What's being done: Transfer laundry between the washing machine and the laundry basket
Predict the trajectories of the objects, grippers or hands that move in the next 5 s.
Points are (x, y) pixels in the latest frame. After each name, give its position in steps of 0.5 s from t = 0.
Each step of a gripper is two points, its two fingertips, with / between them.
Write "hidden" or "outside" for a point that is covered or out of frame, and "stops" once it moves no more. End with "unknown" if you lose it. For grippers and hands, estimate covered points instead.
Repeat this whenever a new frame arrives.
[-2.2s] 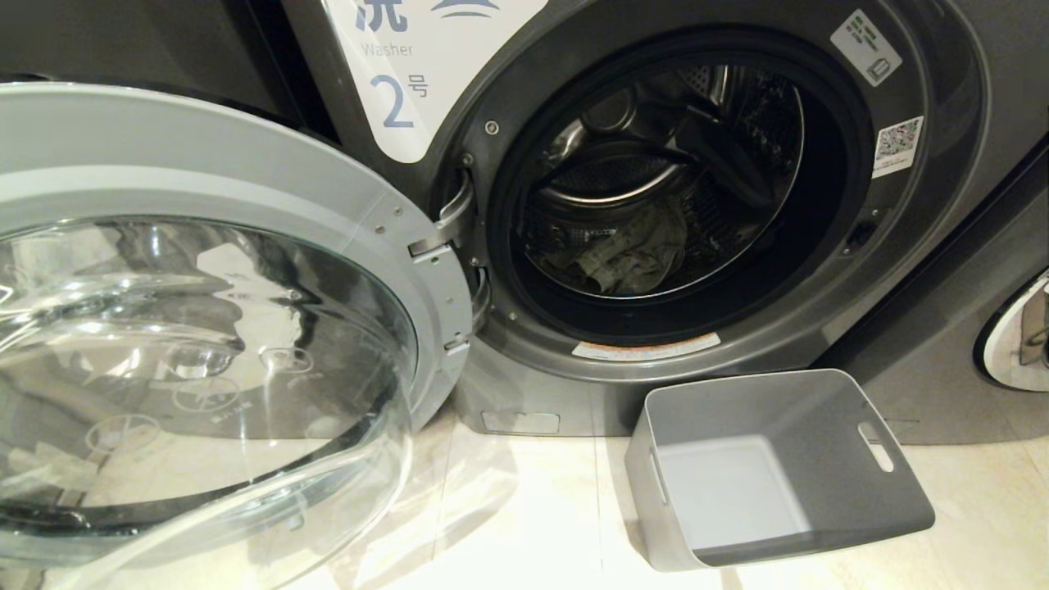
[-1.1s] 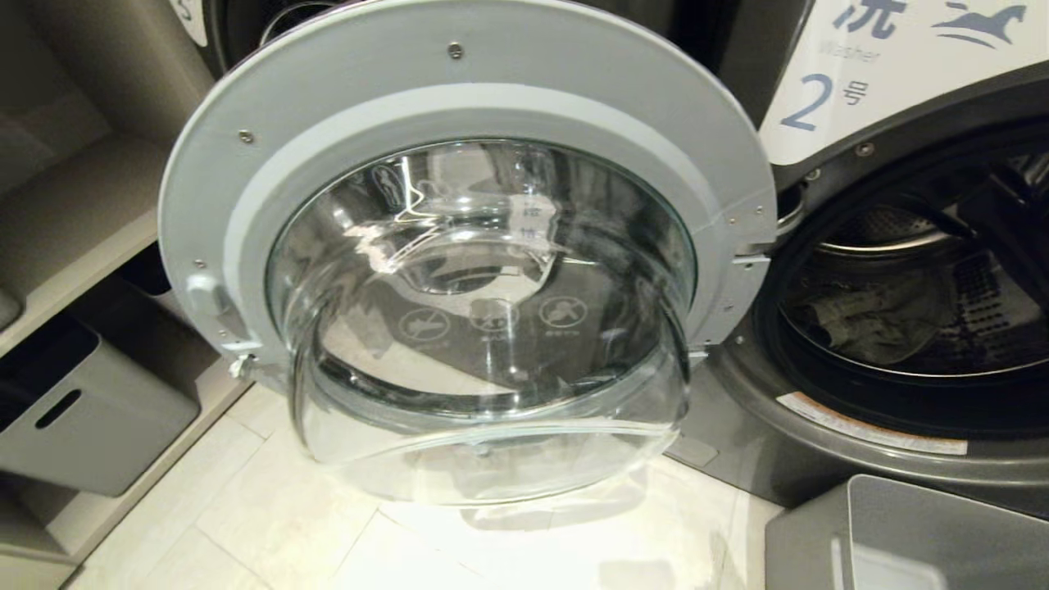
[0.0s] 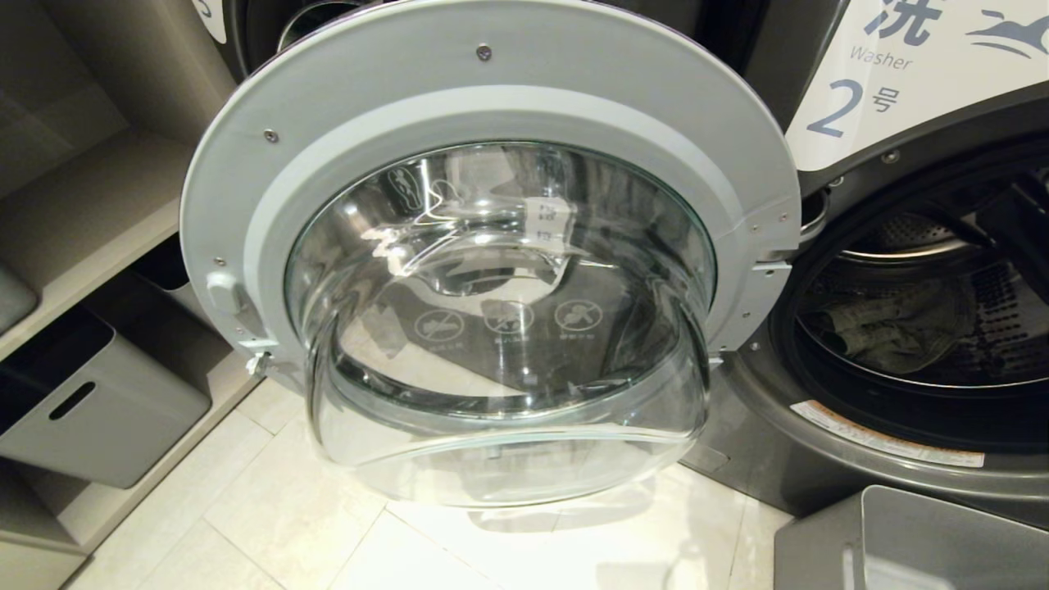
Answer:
robot's right gripper: outside (1031, 412)/(1035, 413) (1023, 435)/(1027, 435) (1033, 442)/(1038, 443) (1004, 411)/(1009, 412) (1004, 405)/(1008, 406) (1003, 403)/(1007, 404) (1003, 359)/(1007, 360) (985, 301)/(989, 302) (948, 275)/(952, 275) (954, 292)/(958, 292)

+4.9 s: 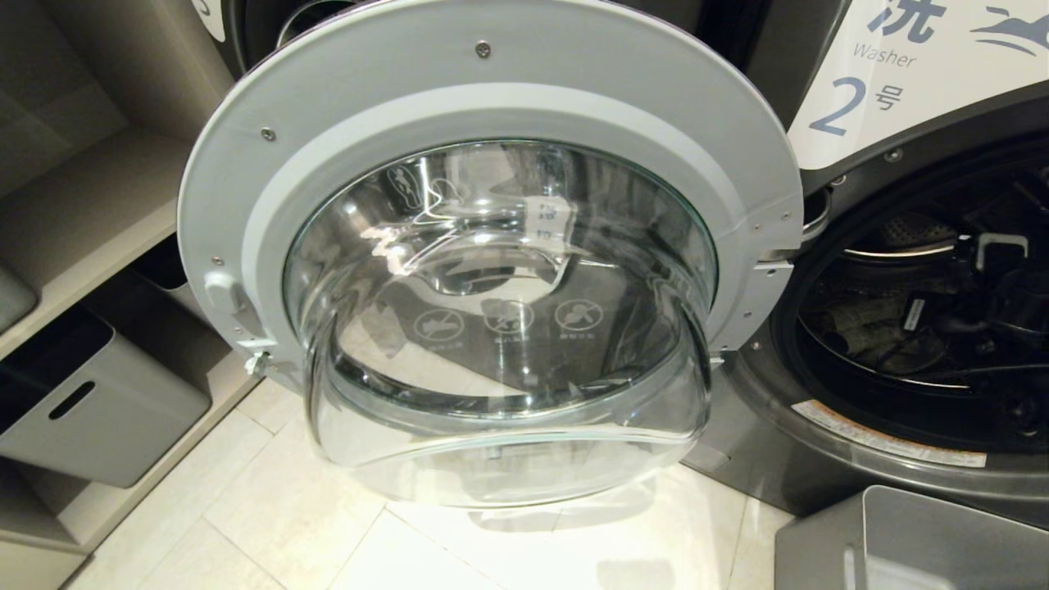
olive green garment: (893, 325) (893, 325) (893, 325) (893, 325) (893, 325) hidden hidden hidden (894, 341) (931, 370) (957, 408)
robot's right gripper: (944, 288)/(948, 289) (966, 305)/(970, 305) (926, 305)/(976, 320) (891, 280)/(941, 315) (854, 274)/(895, 317) (847, 287)/(883, 326) (867, 303)/(871, 307) (897, 310)/(902, 314) (958, 349)/(965, 354) (1029, 414)/(1038, 420) outside

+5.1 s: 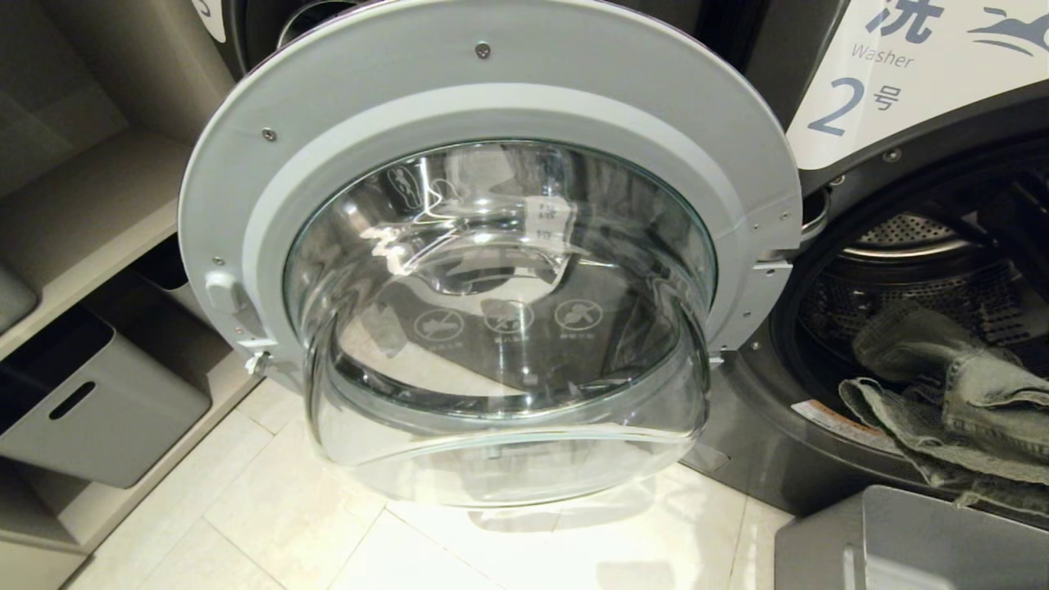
olive green garment: (960, 413) (968, 472) (980, 491) (1024, 513) (996, 538) (968, 562) (944, 569) (931, 559) (917, 573) stops

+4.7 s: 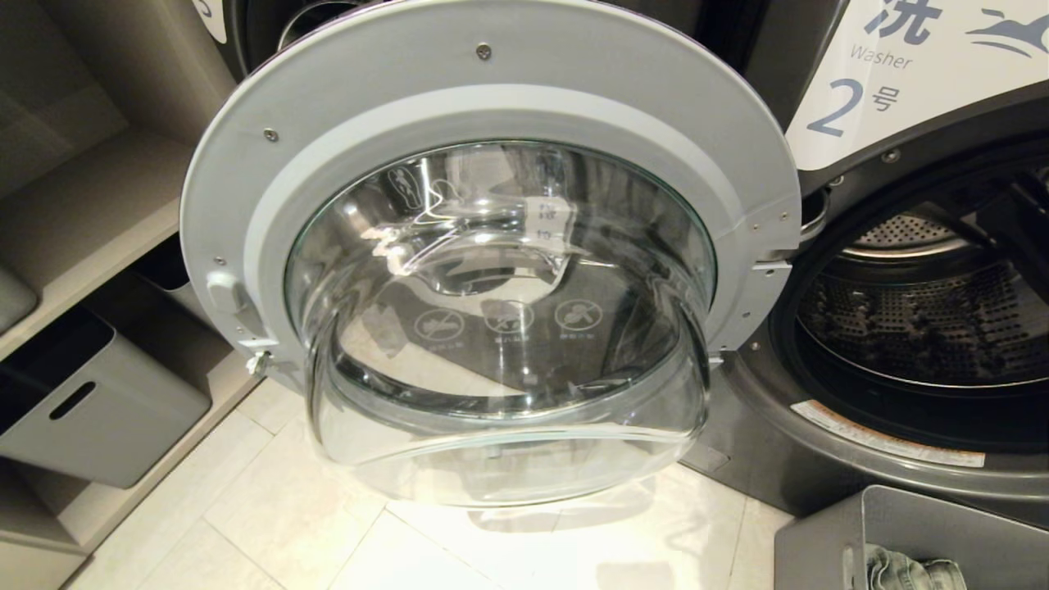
olive green garment: (915, 575) (915, 575) (915, 575) (915, 575) (911, 574) (877, 560) (756, 501) (684, 469) (677, 467) (677, 467) (673, 435)
round glass washer door: (492, 252) (492, 252) (492, 252) (492, 252) (484, 252) (411, 258) (240, 320) (168, 365) (164, 370) (164, 370) (171, 331)

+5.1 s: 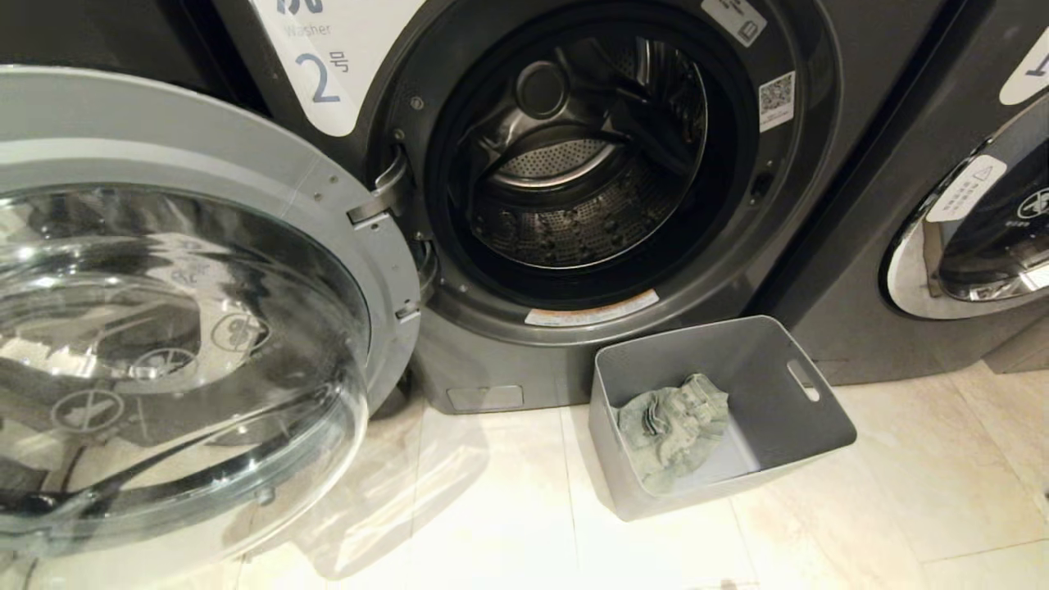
olive green garment: (672, 429) (669, 409) (667, 418) (664, 429) (661, 446) (662, 466) stops
round glass washer door: (172, 325) (180, 291) (186, 299) (192, 311) (203, 330) (226, 349) stops
robot's left gripper: outside outside outside outside outside outside outside outside outside outside (11, 139)/(13, 139)

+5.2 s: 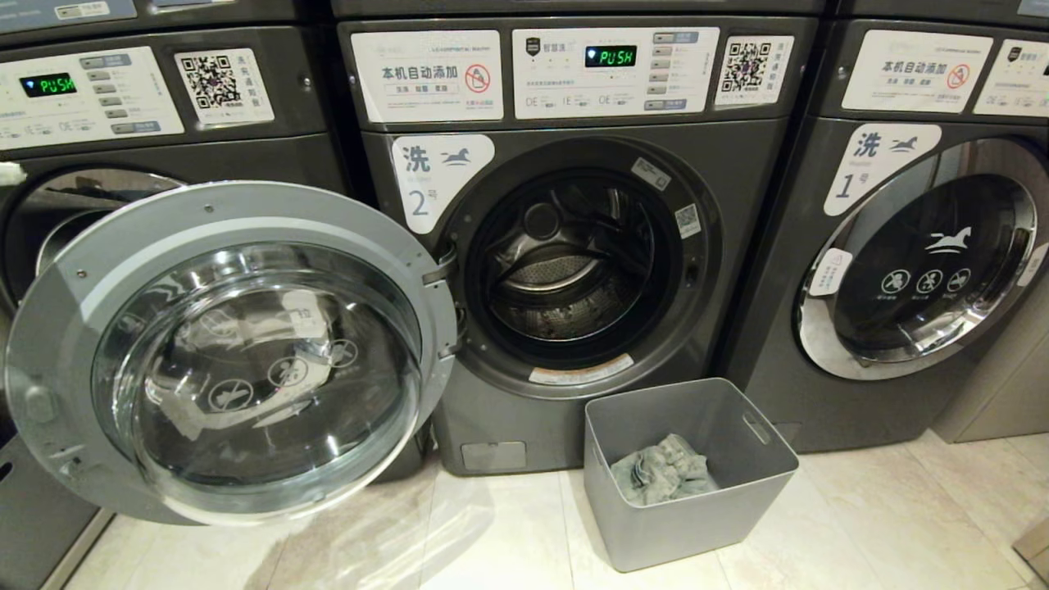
round glass washer door: (231, 352) (231, 352) (231, 352) (230, 377) (270, 399) (354, 406) (483, 404) (540, 374) (586, 340) (597, 317) (598, 312)
robot's left gripper: (32, 165)/(35, 164) (74, 209)/(76, 208) (97, 247)/(99, 246) (106, 286)/(109, 285) (162, 323)/(164, 323) (232, 353)/(234, 354) (264, 364)/(266, 365) (307, 346)/(308, 348) (383, 261)/(385, 263) (270, 291)/(273, 291) (239, 353)/(242, 352)

